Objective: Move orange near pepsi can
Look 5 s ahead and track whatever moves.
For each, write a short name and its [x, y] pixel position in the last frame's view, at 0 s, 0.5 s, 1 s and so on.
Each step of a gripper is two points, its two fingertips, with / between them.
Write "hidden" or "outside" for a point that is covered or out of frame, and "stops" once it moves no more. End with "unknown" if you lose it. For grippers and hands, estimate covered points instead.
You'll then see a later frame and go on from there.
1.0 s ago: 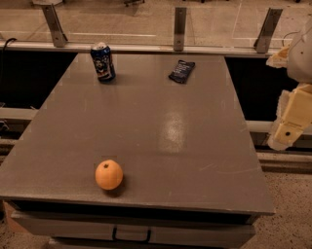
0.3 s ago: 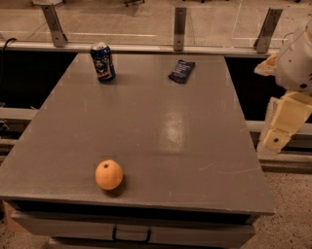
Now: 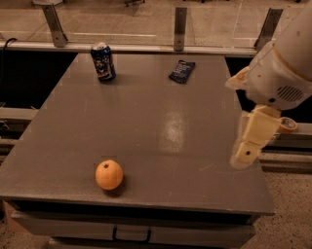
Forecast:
orange: [109, 175] [109, 175] [109, 175] [109, 175] [109, 175] [109, 175] [109, 176] [121, 163] [146, 132] [145, 128] [139, 116]
robot gripper: [238, 165]/[226, 85] [195, 186]/[180, 101] [165, 198]/[152, 113] [140, 209]/[130, 124] [123, 212]/[116, 133] [111, 205]/[108, 145] [106, 192]/[105, 162] [117, 178]/[117, 150] [141, 145]/[143, 120] [140, 142]/[142, 116] [135, 129]/[136, 105]

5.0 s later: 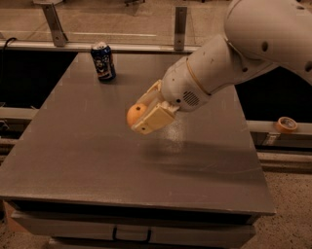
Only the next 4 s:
orange: [139, 116] [132, 94] [123, 78] [124, 70] [123, 70] [121, 74] [118, 75] stops
robot gripper: [135, 129]/[136, 105] [128, 106]/[129, 85] [119, 89]/[121, 71] [120, 80]/[123, 63] [118, 79]/[122, 64] [116, 82]/[120, 68] [113, 84]/[117, 70] [111, 88]/[124, 61] [118, 84]/[135, 52]

